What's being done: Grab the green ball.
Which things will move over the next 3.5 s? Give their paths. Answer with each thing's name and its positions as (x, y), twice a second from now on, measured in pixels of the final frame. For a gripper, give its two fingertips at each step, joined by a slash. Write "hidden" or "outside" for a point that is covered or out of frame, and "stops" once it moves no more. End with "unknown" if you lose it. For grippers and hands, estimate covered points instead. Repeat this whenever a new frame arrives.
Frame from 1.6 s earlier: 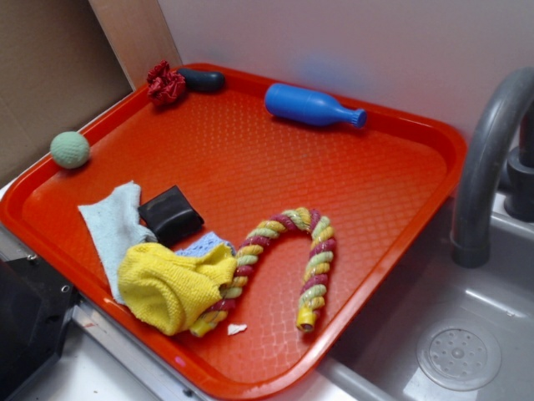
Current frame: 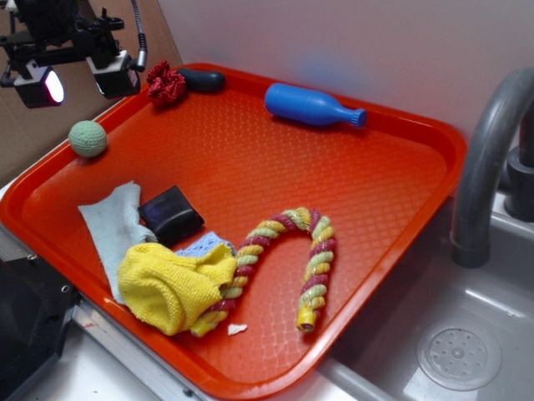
green ball: (88, 139) (86, 139) (85, 139) (84, 139) (82, 142) (81, 146) (88, 117) (143, 14)
robot's right gripper: (61, 97)/(122, 89) (62, 96)/(123, 88) (63, 112)/(119, 100) (71, 125)/(123, 113) (76, 138)/(113, 133) (79, 139)/(106, 134) (85, 106)/(111, 102) outside

